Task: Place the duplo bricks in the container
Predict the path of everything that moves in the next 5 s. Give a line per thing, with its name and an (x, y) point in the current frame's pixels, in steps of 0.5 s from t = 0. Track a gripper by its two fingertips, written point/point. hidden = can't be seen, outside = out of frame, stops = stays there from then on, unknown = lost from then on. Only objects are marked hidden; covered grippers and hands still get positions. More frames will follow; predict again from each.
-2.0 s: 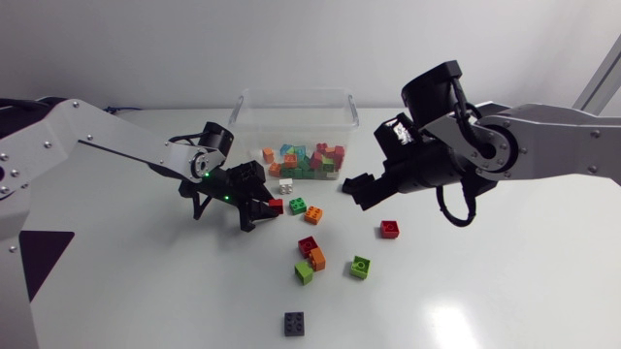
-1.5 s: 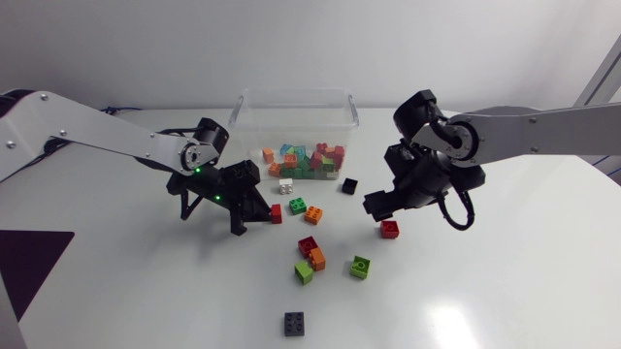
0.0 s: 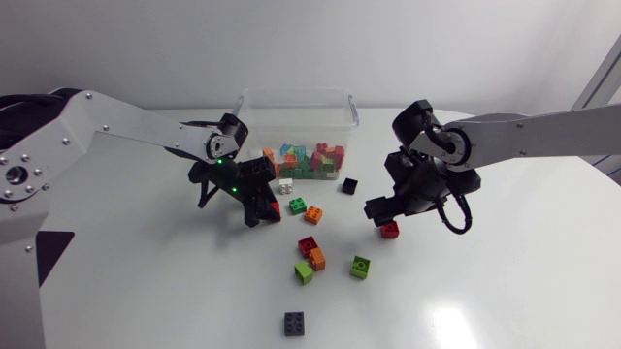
red duplo brick: (274, 210) (267, 208) (267, 170) (263, 123) (263, 92) (268, 123) hidden hidden hidden hidden hidden
red duplo brick: (389, 229) (389, 229) (390, 228) (393, 226) (385, 204) (368, 165) (347, 122) (328, 98) hidden (307, 149) (307, 149)
robot's left gripper: (279, 210)/(280, 224) (270, 212)/(271, 223) (271, 172)/(274, 185) (269, 124)/(276, 134) (259, 96)/(269, 103) (263, 81)/(275, 87) (246, 93)/(272, 109) (221, 136)/(243, 166) (211, 174)/(225, 211) (203, 201)/(210, 243) (208, 265)/(188, 321)
robot's right gripper: (374, 230)/(406, 220) (375, 237)/(407, 227) (382, 237)/(410, 231) (386, 236)/(403, 232) (383, 213)/(396, 210) (361, 172)/(374, 168) (337, 131)/(351, 127) (318, 100)/(332, 97) (305, 103)/(318, 100) (301, 104)/(327, 98) (320, 106)/(355, 96)

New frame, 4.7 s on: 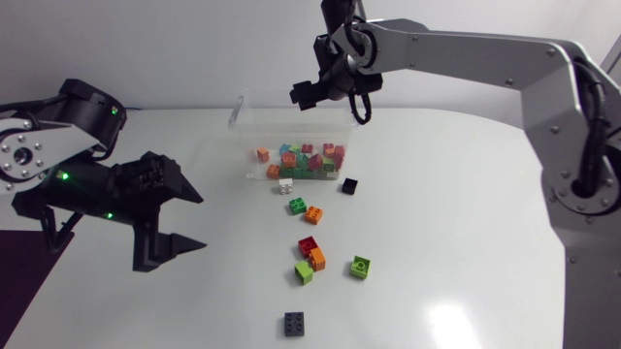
dark gray duplo brick: hidden hidden hidden hidden hidden hidden (263, 295) (273, 219) (273, 140) (270, 108) (267, 101)
lime green duplo brick: (360, 267) (360, 267) (360, 267) (360, 267) (360, 267) (360, 267) (360, 267) (360, 267) (362, 256) (356, 207) (347, 154)
robot's left gripper: (204, 206)/(206, 254) (217, 301)/outside outside outside outside outside (266, 287)/(261, 307) (270, 218)/(272, 235) (270, 143)/(277, 155) (267, 96)/(277, 104) (261, 88)/(271, 95)
robot's right gripper: (303, 108)/(334, 99) (337, 110)/(373, 99) (366, 136)/(404, 125) (374, 162)/(411, 149) (365, 210)/(400, 190) (366, 264)/(390, 232) (354, 283)/(372, 250) (353, 287)/(364, 262) (359, 273)/(365, 260) (354, 231)/(362, 218) (343, 168)/(353, 157)

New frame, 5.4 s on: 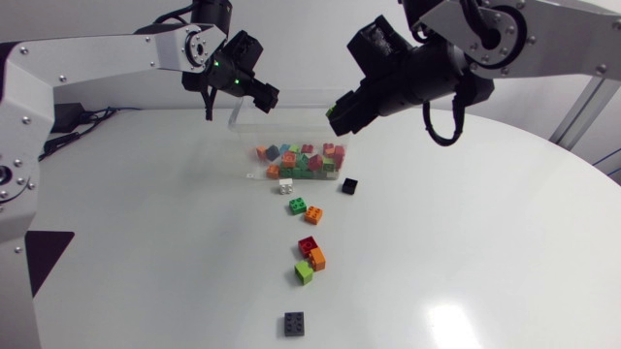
lime green duplo brick: (336, 113) (316, 89) (319, 116) (322, 143) (322, 149) stops
dark gray duplo brick: (294, 324) (294, 324) (294, 324) (294, 324) (294, 324) (294, 324) (294, 324) (293, 322) (283, 314) (272, 281) (264, 207)
robot's left gripper: (254, 91)/(278, 106) (231, 93)/(260, 118) (223, 165)/(243, 201) (238, 222)/(244, 271) (264, 283)/(258, 334) (282, 300)/outside (291, 316)/(289, 347) (291, 319)/(290, 337) (278, 313)/(277, 332) (269, 286)/(269, 304) (260, 208)/(263, 224)
robot's right gripper: (329, 126)/(341, 118) (311, 99)/(323, 92) (307, 84)/(319, 79) (299, 90)/(327, 77) (327, 99)/(363, 82) (351, 155)/(387, 134) (364, 190)/(397, 168) (359, 202)/(383, 183) (348, 193)/(367, 175) (343, 204)/(358, 186) (345, 199)/(352, 191)

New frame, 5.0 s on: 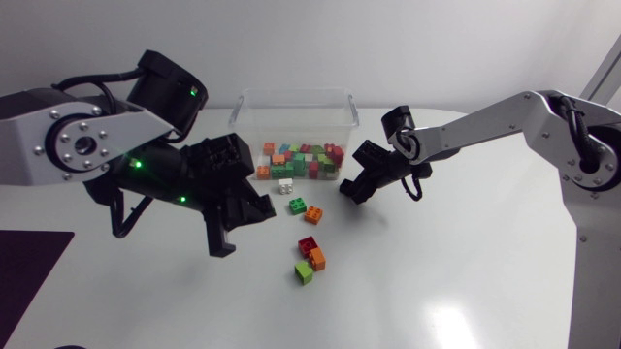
dark gray duplo brick: (264, 207) (268, 132) (272, 97) (267, 130) (266, 156) stops
black duplo brick: (347, 187) (359, 173) (355, 156) (353, 127) (338, 94) (321, 79) (308, 85) (301, 124) (298, 148) stops
robot's left gripper: (260, 208)/(263, 224) (265, 133)/(272, 144) (269, 96)/(277, 104) (256, 92)/(271, 104) (243, 117)/(267, 140) (239, 125)/(262, 152) (236, 157)/(257, 187) (266, 198)/(281, 235) (283, 243)/(296, 283) (289, 254)/(304, 292) (294, 263)/(306, 290)
robot's right gripper: (345, 199)/(352, 191) (358, 190)/(365, 182) (352, 175)/(360, 164) (349, 159)/(359, 148) (335, 108)/(347, 99) (317, 102)/(328, 95) (305, 99)/(315, 93) (296, 101)/(321, 89) (308, 105)/(340, 87) (331, 139)/(366, 118) (341, 180)/(377, 155)

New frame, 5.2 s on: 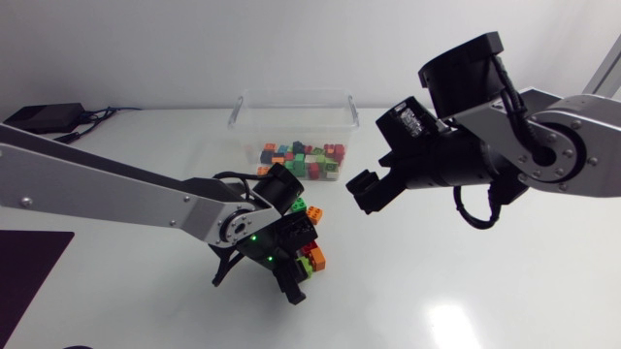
lime green duplo brick: (304, 268) (280, 252) (253, 209) (231, 157) (229, 115) (239, 104) (253, 125) (264, 143) (262, 151) (259, 159) hidden
orange duplo brick: (316, 259) (316, 259) (316, 259) (316, 259) (317, 258) (322, 240) (331, 199) (337, 160) (334, 131) (331, 102) (325, 136)
robot's left gripper: (297, 269)/(304, 284) (278, 259)/(283, 272) (249, 214)/(256, 225) (227, 158)/(237, 167) (227, 120)/(238, 128) (236, 95)/(246, 101) (248, 94)/(257, 99) (247, 100)/(268, 115) (238, 93)/(263, 119) (261, 167)/(278, 199) (286, 211)/(301, 245)
robot's right gripper: (345, 197)/(381, 171) (346, 228)/(378, 203) (318, 260)/(347, 234) (306, 272)/(333, 248) (312, 274)/(326, 260) (324, 251)/(334, 244) (334, 208)/(345, 202) (333, 159)/(345, 155) (332, 114)/(343, 111) (326, 105)/(337, 102) (318, 102)/(345, 95)

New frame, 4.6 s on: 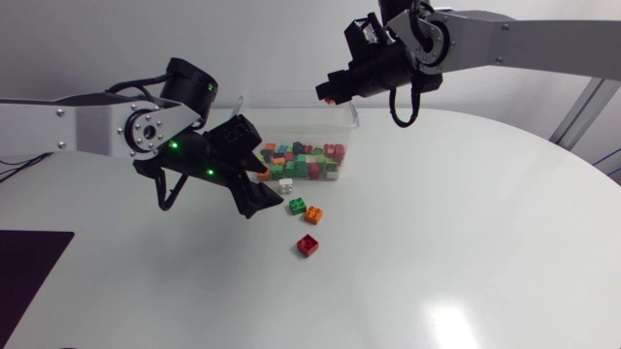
orange duplo brick: (331, 96) (324, 145) stops
red duplo brick: (308, 246) (308, 246) hidden hidden (279, 214) (265, 187) (246, 131) (243, 87) (252, 69) (267, 117) (277, 153)
orange duplo brick: (313, 214) (313, 214) (313, 214) (313, 214) (313, 214) (313, 214) (313, 214) (313, 214) (314, 214) (324, 183) (331, 160)
robot's left gripper: (266, 175)/(283, 209) (289, 220)/(305, 254) (300, 232)/(319, 262) (301, 245)/(312, 261) (283, 234)/(290, 245) (260, 195)/(267, 205) (238, 134)/(246, 143) (239, 88)/(248, 96) (252, 76)/(260, 83) (258, 83)/(271, 92) (252, 101)/(274, 117)
robot's right gripper: (324, 101)/(335, 98) (323, 100)/(353, 92) (356, 104)/(394, 94) (364, 141)/(402, 128) (349, 174)/(382, 158) (323, 219)/(348, 197) (309, 227)/(329, 202) (308, 229)/(325, 205) (313, 225)/(321, 213) (319, 198)/(326, 187) (328, 160)/(337, 149)

